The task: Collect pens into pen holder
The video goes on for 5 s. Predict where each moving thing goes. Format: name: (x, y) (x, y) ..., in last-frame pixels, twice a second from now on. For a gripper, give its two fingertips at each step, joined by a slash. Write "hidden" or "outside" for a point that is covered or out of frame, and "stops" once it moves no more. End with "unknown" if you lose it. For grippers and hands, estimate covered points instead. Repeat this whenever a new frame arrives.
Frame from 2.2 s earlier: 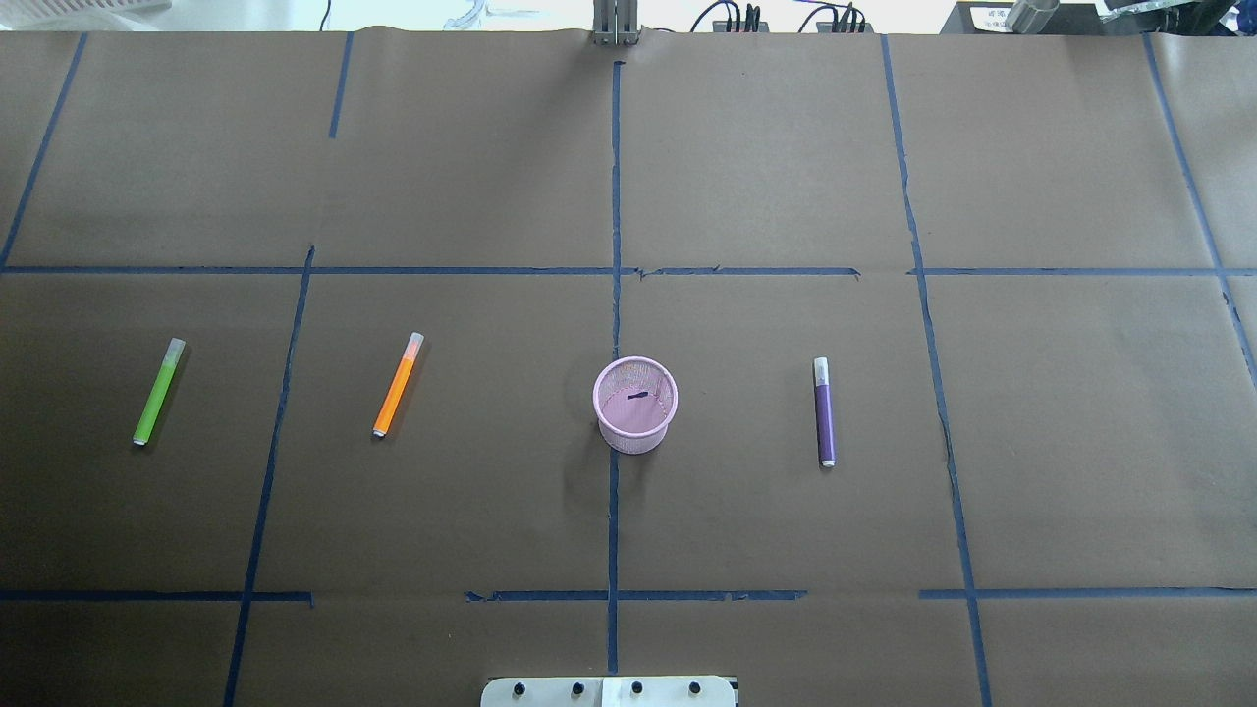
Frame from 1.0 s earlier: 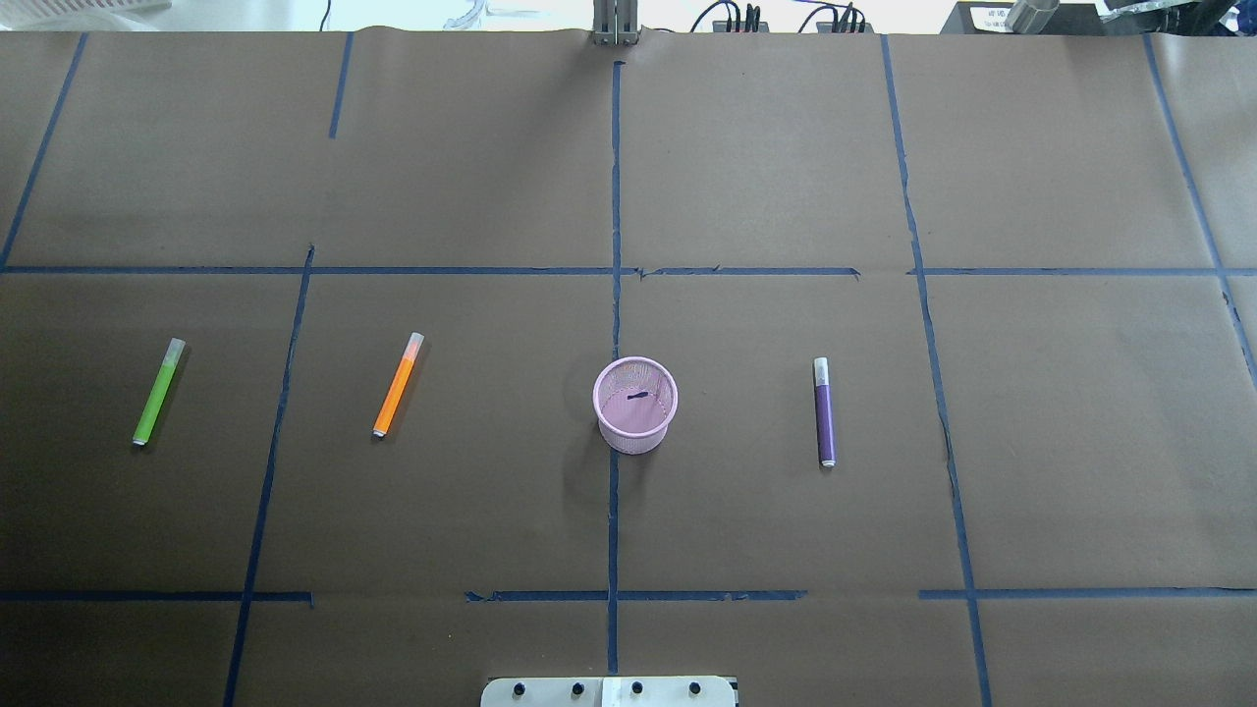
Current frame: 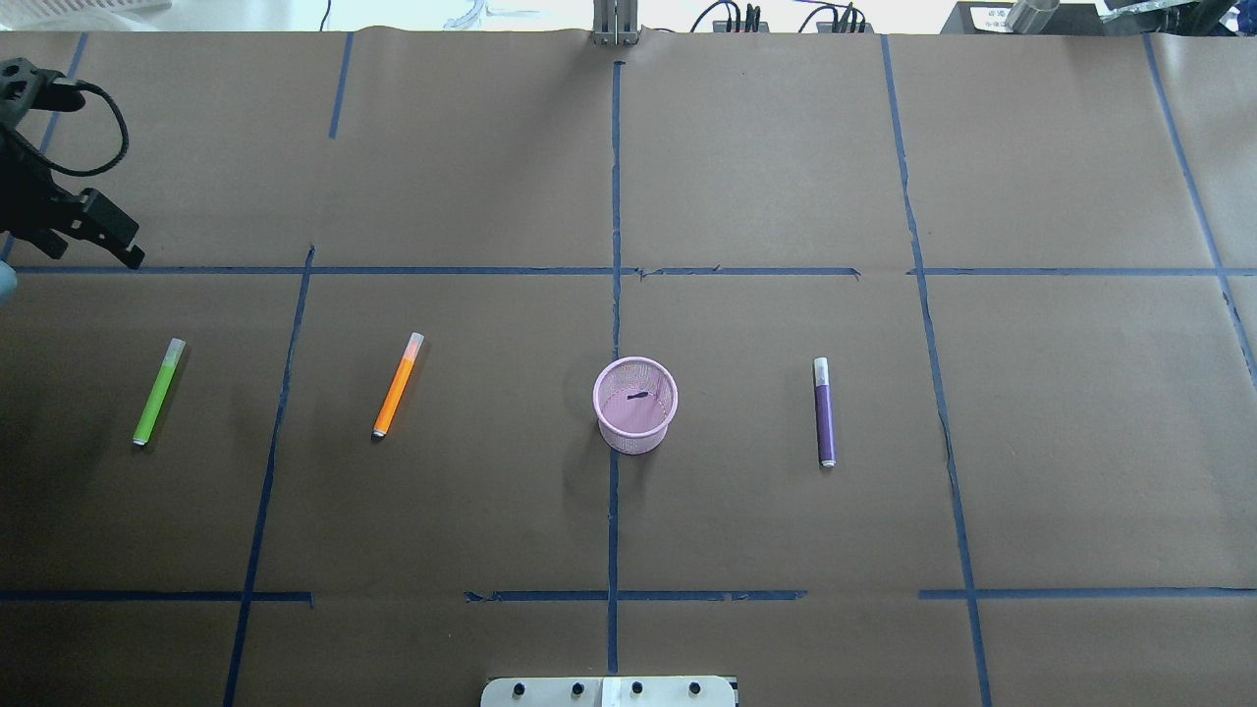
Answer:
robot's left gripper: (60, 252)/(131, 261) (99, 270)/(168, 280) (105, 275)/(173, 286) (111, 284)/(178, 295) (118, 312)/(185, 330) (124, 332)/(187, 351) (143, 336)/(204, 352) (130, 347)/(192, 363) (134, 356)/(196, 373) (143, 358)/(198, 374) (171, 367)/(184, 371)

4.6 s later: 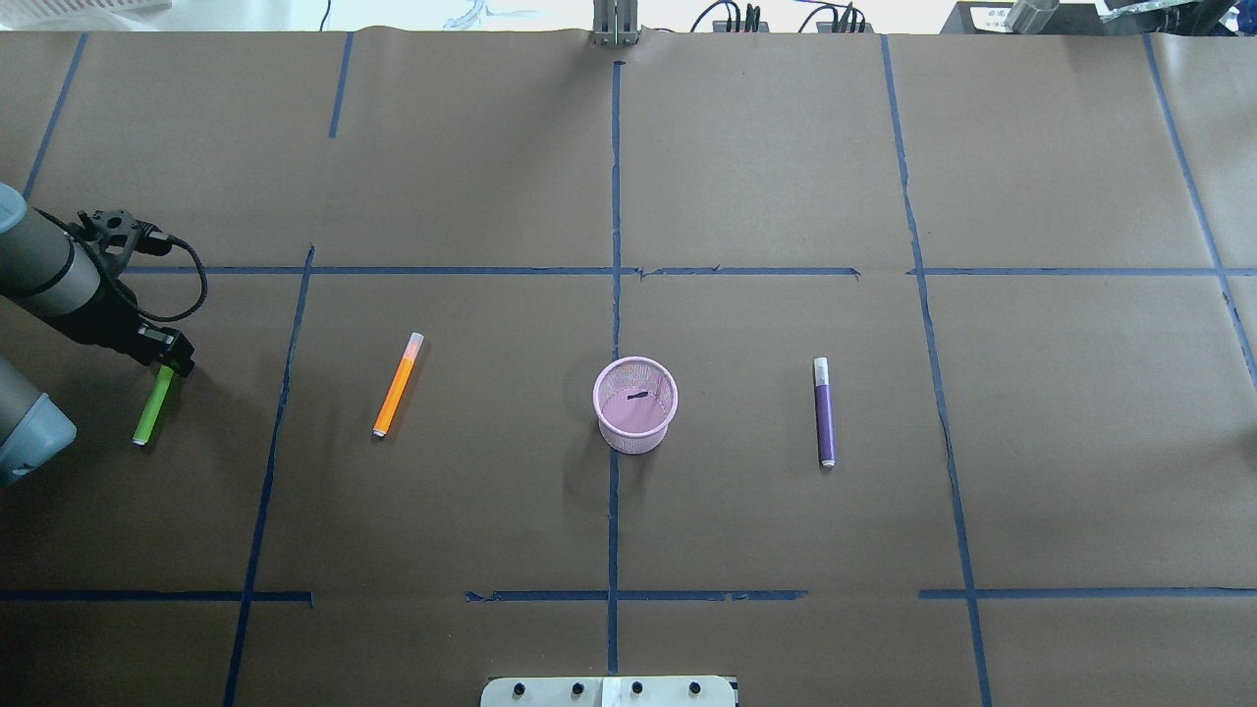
green pen: (159, 393) (155, 393) (165, 382) (202, 326) (293, 261) (391, 209) (499, 214) (586, 251) (628, 310) (630, 360) (637, 380)
robot's left gripper: (149, 360)/(196, 374) (172, 367)/(183, 371) (179, 359)/(190, 362) (215, 300)/(226, 303) (312, 215)/(324, 218) (396, 170)/(409, 172) (532, 183)/(545, 186) (628, 227)/(641, 232) (641, 301)/(653, 306) (634, 326)/(645, 331) (637, 342)/(649, 348)

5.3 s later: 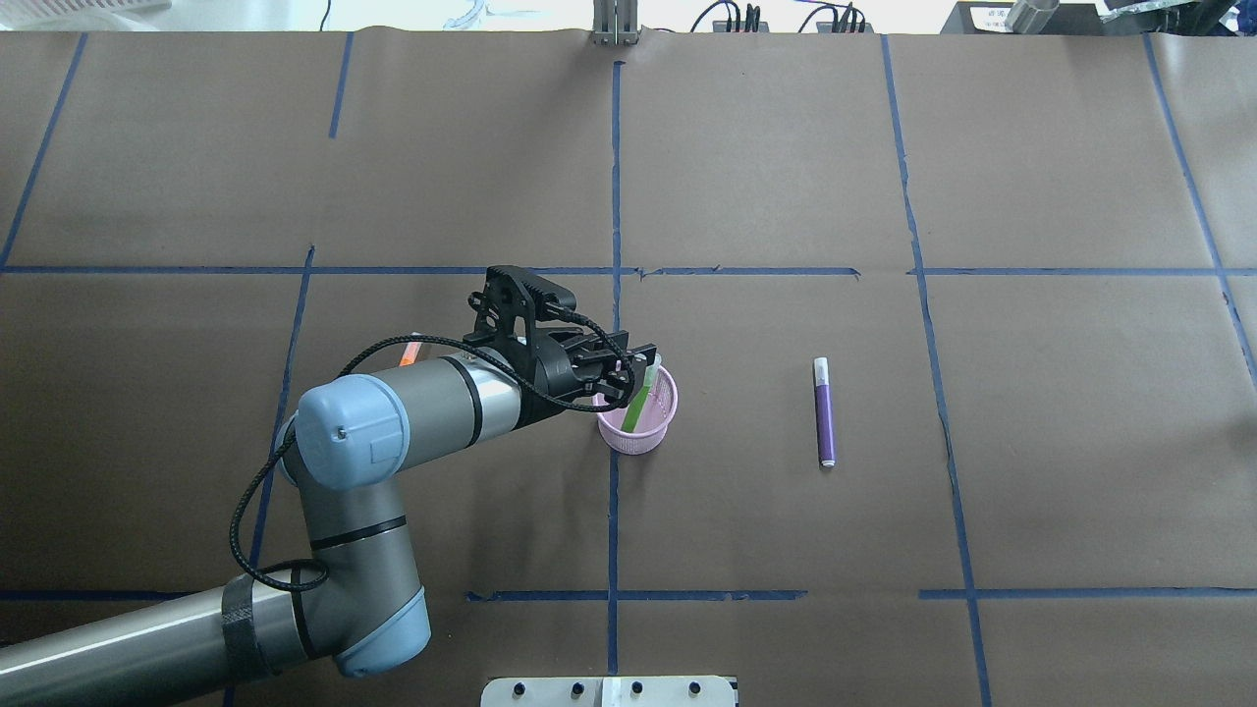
yellow pen: hidden hidden hidden hidden hidden hidden (1253, 255) (1179, 234) (1041, 200) (912, 217) (803, 250)
robot's left gripper: (632, 340)/(656, 351) (610, 328)/(670, 356) (564, 293)/(635, 321) (502, 247)/(576, 267) (420, 205)/(494, 213) (361, 235)/(434, 235) (327, 279)/(400, 288) (344, 309)/(414, 323) (358, 312)/(422, 328) (370, 327)/(433, 345) (374, 338)/(437, 358)
robot's right gripper: outside outside outside outside outside outside outside (1189, 208)/(1201, 204) (1014, 182)/(1027, 180) (860, 211)/(873, 210) (740, 248)/(756, 247)

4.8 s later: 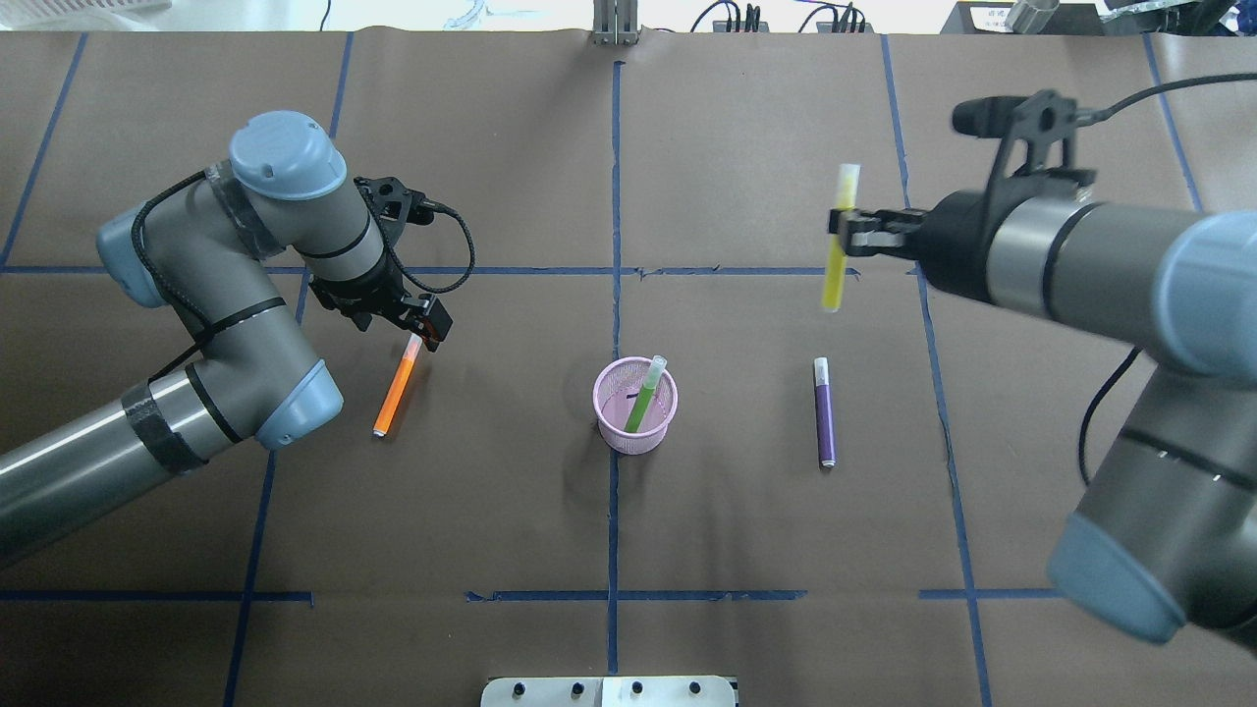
yellow pen: (841, 238) (760, 264) (679, 290) (646, 265) (628, 308) (619, 344) (619, 365) (627, 376) (634, 387) stops
robot's left gripper: (374, 331)/(436, 351) (377, 342)/(439, 363) (378, 342)/(440, 364) (378, 342)/(441, 364) (378, 342)/(441, 364) (379, 342)/(441, 364) (379, 342)/(441, 364) (379, 342)/(441, 364) (378, 343)/(441, 365) (379, 344)/(439, 365) (393, 352)/(428, 364)
robot's right gripper: (789, 236)/(804, 235) (709, 266)/(726, 265) (672, 279)/(689, 277) (637, 248)/(654, 247) (624, 292)/(639, 291) (607, 344)/(622, 342) (618, 352)/(633, 350) (608, 340)/(653, 335) (607, 323)/(690, 315) (679, 293)/(762, 282) (761, 268)/(842, 252)

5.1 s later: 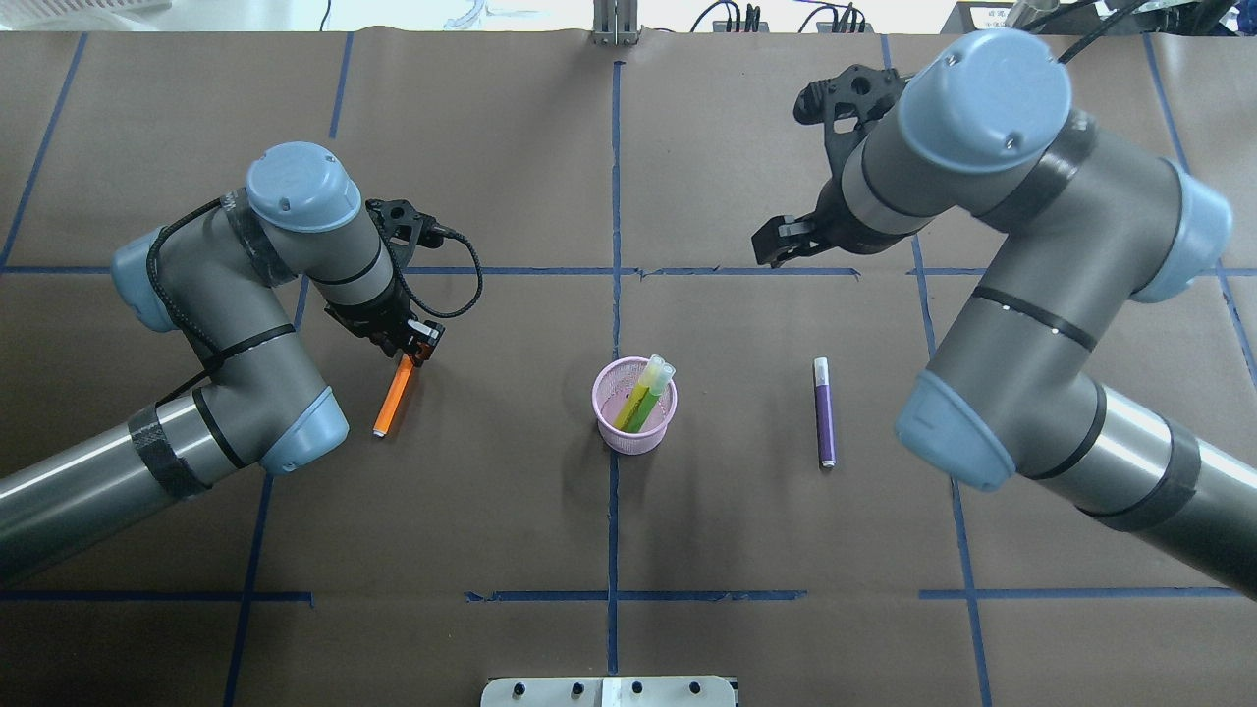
orange pen: (399, 385) (397, 372) (397, 310) (450, 231) (490, 179) (544, 158) (579, 183) (595, 254) (607, 322) (607, 332) (607, 342)
robot's left gripper: (396, 353)/(425, 364) (406, 356)/(416, 360) (407, 290)/(419, 293) (446, 195)/(459, 198) (500, 112)/(515, 111) (536, 93)/(551, 91) (556, 111)/(571, 108) (590, 227)/(604, 226) (595, 288)/(610, 288) (592, 301)/(606, 301) (592, 305)/(606, 305)
robot's right gripper: (772, 261)/(853, 245) (829, 247)/(910, 231) (871, 277)/(947, 260) (821, 334)/(894, 319) (801, 365)/(873, 353) (795, 373)/(865, 364) (786, 374)/(855, 368) (779, 375)/(849, 370) stops

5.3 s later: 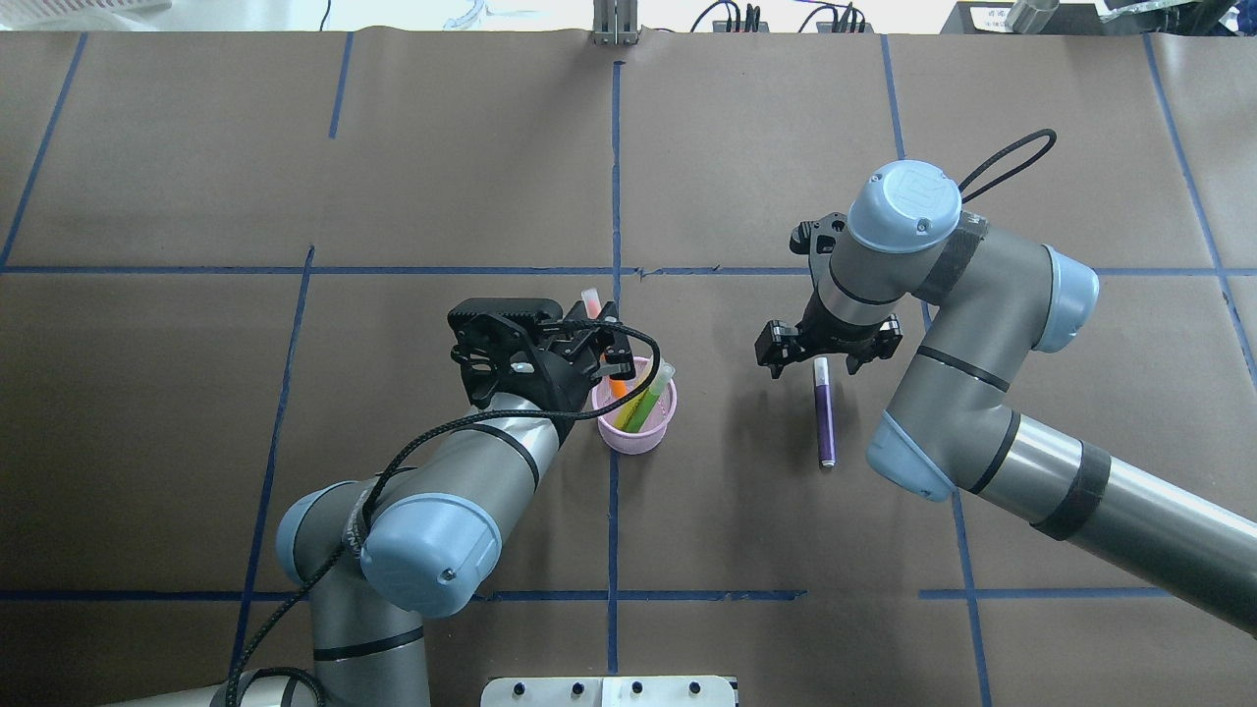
orange pen: (607, 348) (617, 374) (621, 383) stops
purple pen: (825, 412) (825, 412) (825, 412) (825, 412) (825, 412) (825, 412) (818, 412) (820, 378) (817, 334) (778, 263) (739, 192)
robot's left gripper: (591, 306)/(611, 306) (568, 307)/(640, 308) (567, 305)/(649, 306) (529, 237)/(614, 247) (378, 156)/(461, 155) (163, 48)/(247, 39) outside outside outside outside outside
robot's right gripper: (775, 374)/(845, 369) (776, 375)/(845, 370) (775, 375)/(845, 370) (778, 376)/(847, 372) (781, 381)/(850, 377) (794, 386)/(834, 383) (805, 385)/(819, 385) (807, 361)/(820, 361) (811, 310)/(825, 310) (786, 250)/(800, 249) (729, 157)/(745, 156)

